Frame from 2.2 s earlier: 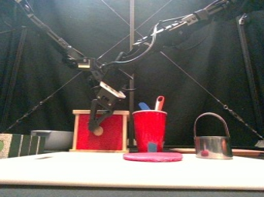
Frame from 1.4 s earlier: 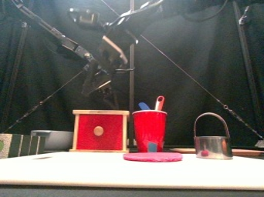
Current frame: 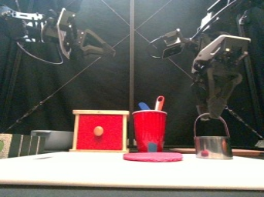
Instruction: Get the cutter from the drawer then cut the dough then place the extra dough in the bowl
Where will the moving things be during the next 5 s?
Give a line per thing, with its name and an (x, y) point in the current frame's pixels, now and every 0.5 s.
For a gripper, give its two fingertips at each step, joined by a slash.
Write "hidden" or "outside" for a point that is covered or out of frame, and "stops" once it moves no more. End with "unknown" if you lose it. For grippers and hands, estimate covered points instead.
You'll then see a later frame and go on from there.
metal cutter with handle: (213, 139) (213, 139) (176, 120) (156, 128) (153, 132) stops
robot's left gripper: (106, 43)/(106, 41) (100, 62)/(100, 60) (100, 70)/(100, 68) (100, 81)/(100, 79) (100, 82)/(100, 80) (100, 82)/(100, 81) (102, 61)/(102, 59) (104, 57)/(104, 55) (115, 67)/(114, 64) (122, 84)/(119, 75) (124, 95)/(123, 88)
robot's right gripper: (212, 110)/(201, 113) (207, 114)/(202, 116) (174, 94)/(171, 98) (151, 101)/(150, 103) (153, 108)/(151, 110) (148, 105)/(144, 110) (157, 74)/(148, 85) (192, 66)/(176, 81) (194, 73)/(177, 89) (182, 98)/(168, 113) (173, 97)/(161, 110)

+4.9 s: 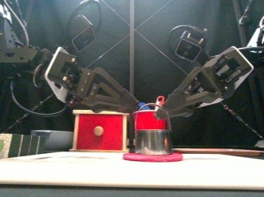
metal cutter with handle: (153, 133) (153, 133) (153, 133) (153, 133) (153, 134) (153, 134) (154, 135) (154, 136) (155, 137) (156, 137) (158, 137)
robot's left gripper: (123, 94)/(121, 86) (129, 103)/(129, 97) (128, 106)/(127, 101) (126, 113)/(124, 109) (125, 114)/(125, 111) (123, 119)/(122, 117) (121, 130)/(119, 129) (120, 134)/(118, 134) (120, 138)/(118, 138) (118, 143)/(116, 143) (118, 143)/(116, 143)
robot's right gripper: (173, 96)/(161, 110) (174, 103)/(162, 115) (173, 107)/(162, 118) (170, 110)/(163, 117) (174, 120)/(167, 126) (177, 130)/(170, 135) (177, 135)/(171, 138) (178, 139)/(171, 143) (179, 144)/(172, 147) (177, 146)/(170, 148) (174, 144)/(168, 147)

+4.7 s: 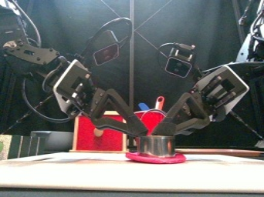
metal cutter with handle: (157, 137) (158, 137) (151, 135) (148, 134) (149, 133) (149, 134) (147, 134) (145, 135) stops
pink dough: (156, 158) (158, 158) (149, 156) (146, 155) (147, 154) (147, 156) (146, 155) (144, 156) stops
robot's left gripper: (118, 143)/(116, 143) (119, 142)/(117, 142) (121, 123)/(119, 121) (126, 110)/(124, 109) (129, 110)/(125, 108) (130, 107)/(127, 106) (130, 105)/(127, 103) (118, 100)/(111, 97) (109, 103)/(102, 101) (110, 118)/(106, 119) (115, 130)/(112, 132)
robot's right gripper: (177, 147)/(170, 149) (172, 140)/(165, 144) (164, 113)/(155, 122) (160, 105)/(151, 114) (158, 105)/(150, 114) (155, 107)/(147, 117) (155, 108)/(148, 118) (155, 106)/(149, 116) (149, 98)/(145, 110) (147, 94)/(145, 108) (146, 99)/(145, 112)

